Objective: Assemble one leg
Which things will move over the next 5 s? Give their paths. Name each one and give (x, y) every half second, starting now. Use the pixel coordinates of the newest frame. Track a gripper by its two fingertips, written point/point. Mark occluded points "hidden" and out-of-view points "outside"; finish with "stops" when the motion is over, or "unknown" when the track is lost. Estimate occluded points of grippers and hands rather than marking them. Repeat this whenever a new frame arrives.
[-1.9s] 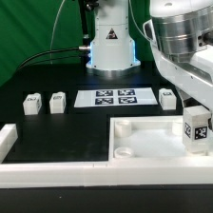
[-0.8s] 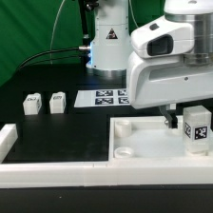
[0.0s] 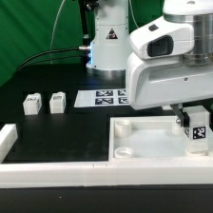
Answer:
gripper: (188, 125)/(207, 122) (187, 124)/(208, 123) (187, 122)/(205, 127) (189, 121)/(199, 129) (188, 119)/(200, 132) (184, 118)/outside (176, 124)/outside (173, 130)/outside (181, 129)/(207, 125) (184, 128)/(204, 126) (186, 125)/(205, 129)

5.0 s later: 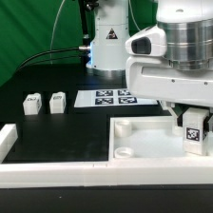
gripper: (186, 125)/(205, 129) (190, 124)/(203, 131) (192, 123)/(202, 132) (183, 120)/outside (177, 125)/outside (177, 129)/outside (178, 131)/outside (188, 129)/(206, 126) (187, 128)/(207, 128) (189, 126)/(207, 131) (193, 125)/(204, 133)

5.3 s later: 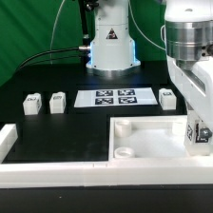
gripper: (197, 124)/(203, 133) (194, 120)/(209, 138) (184, 123)/outside (178, 127)/outside (176, 131)/outside (187, 130)/(207, 128) (188, 129)/(208, 129) (189, 126)/(206, 131) (191, 125)/(201, 133) (195, 124)/(195, 133) (196, 120)/(196, 139)

